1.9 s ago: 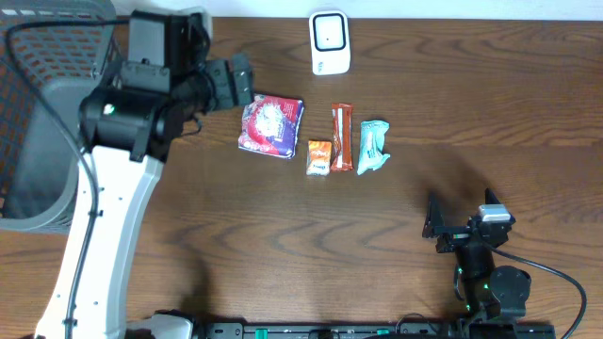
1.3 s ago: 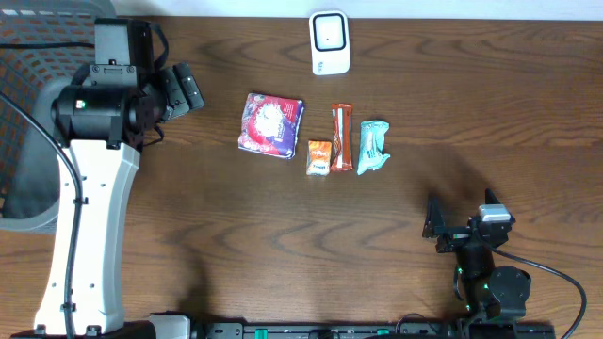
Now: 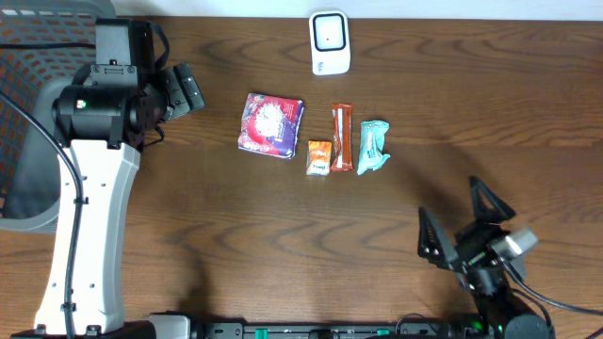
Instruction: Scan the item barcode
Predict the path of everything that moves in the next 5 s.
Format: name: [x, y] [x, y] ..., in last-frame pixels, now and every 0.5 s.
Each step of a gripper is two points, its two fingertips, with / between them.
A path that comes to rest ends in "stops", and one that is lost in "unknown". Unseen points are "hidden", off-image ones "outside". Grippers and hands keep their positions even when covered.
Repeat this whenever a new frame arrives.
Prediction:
right gripper: [422, 208]/[473, 177] [424, 156]/[480, 138] [388, 115]/[383, 104] [381, 129]/[381, 117] [374, 143]/[379, 130] [371, 150]/[378, 138] [372, 151]/[376, 143] [372, 153]/[374, 147] [366, 155]/[369, 147] [359, 157]/[363, 146] [362, 160]/[366, 151]

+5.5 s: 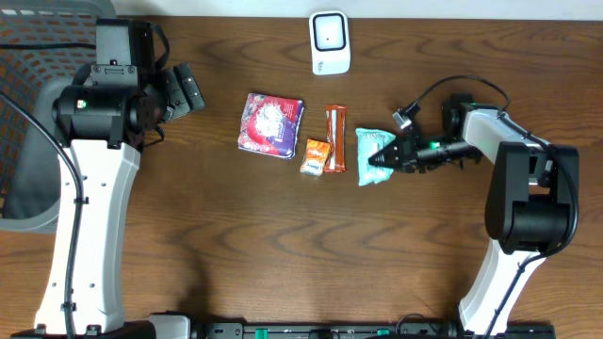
teal snack packet: [375, 156] [375, 161] [374, 165] [379, 158] [373, 163] [373, 163] [373, 163] [375, 162] [371, 107] [349, 41] [337, 22]
right gripper: [368, 163]/[370, 158] [369, 167]/[371, 162] [370, 171]/[371, 167] [384, 168]/[387, 160] [411, 147]/[391, 144] [371, 157]/[356, 137] [363, 170]/[343, 156] [366, 170]/[350, 161] [363, 115]/[356, 108] [341, 47]/[338, 38] [328, 32]/[326, 23]

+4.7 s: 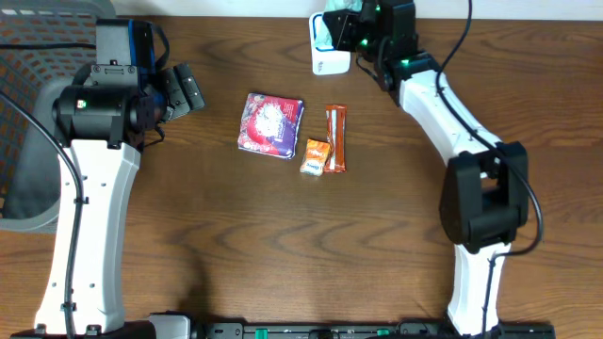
teal snack packet: [335, 23] [337, 23] [395, 28] [484, 71] [539, 110] [546, 107] stops
right gripper: [327, 25]/[324, 17] [327, 33]/[325, 24] [391, 33]/[388, 25] [483, 66]/[478, 59] [541, 93]/[530, 86] [518, 73]/[502, 63] [452, 61]/[436, 50] [421, 69]/[407, 61] [403, 73]/[390, 67] [403, 73]/[390, 67] [396, 73]/[383, 67]

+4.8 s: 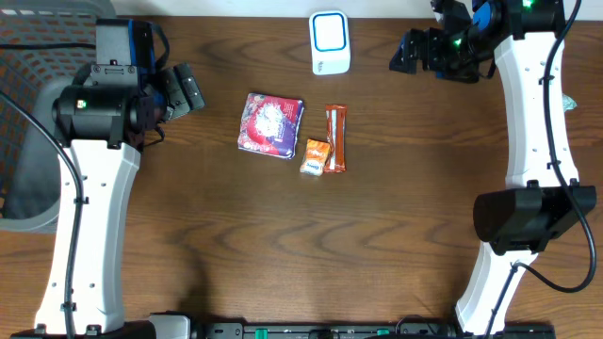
red candy bar: [335, 138] [335, 138] [335, 138] [335, 138] [335, 138] [345, 145] [367, 152] [367, 152] [367, 152] [367, 152] [370, 147]
right gripper: [403, 73]/[390, 67] [385, 73]/[372, 68] [359, 98]/[343, 94] [351, 123]/[336, 118] [348, 143]/[335, 138] [351, 151]/[345, 149] [374, 153]/[365, 151] [365, 148]/[350, 147] [356, 143]/[334, 144] [358, 150]/[334, 151] [365, 147]/[344, 147]

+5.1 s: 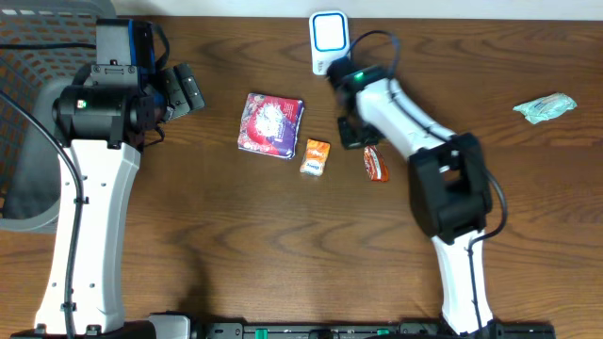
red candy bar: [371, 146] [367, 138] [380, 155] [393, 158] [393, 158] [390, 158] [379, 112] [351, 55] [334, 32] [406, 40] [490, 82]
right gripper: [367, 145]/[346, 146] [366, 131]/[360, 126] [390, 146]/[381, 140] [431, 139]/[410, 132] [416, 155]/[388, 149] [398, 168]/[380, 164] [384, 122]/[371, 119] [350, 72]/[340, 67] [329, 53]/[320, 45] [401, 54]/[392, 45] [491, 85]/[482, 78]

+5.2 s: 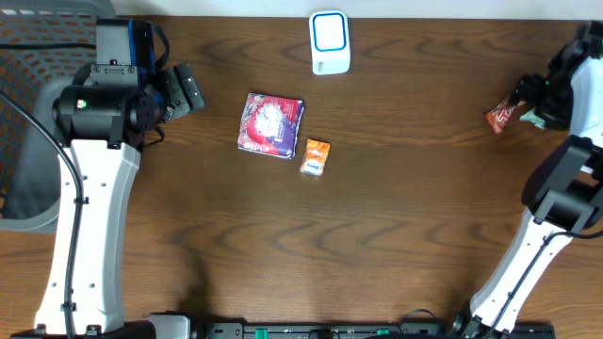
red candy bar: [514, 106] [514, 106] [514, 106] [520, 109] [529, 114] stops
right gripper: [517, 106]/[510, 100] [546, 98]/[526, 83] [513, 87]/[490, 74] [505, 118]/[486, 103] [519, 119]/[500, 104] [483, 107]/[464, 95] [384, 128]/[368, 124] [336, 148]/[317, 147] [365, 164]/[334, 163] [360, 160]/[331, 158] [327, 141]/[311, 137]

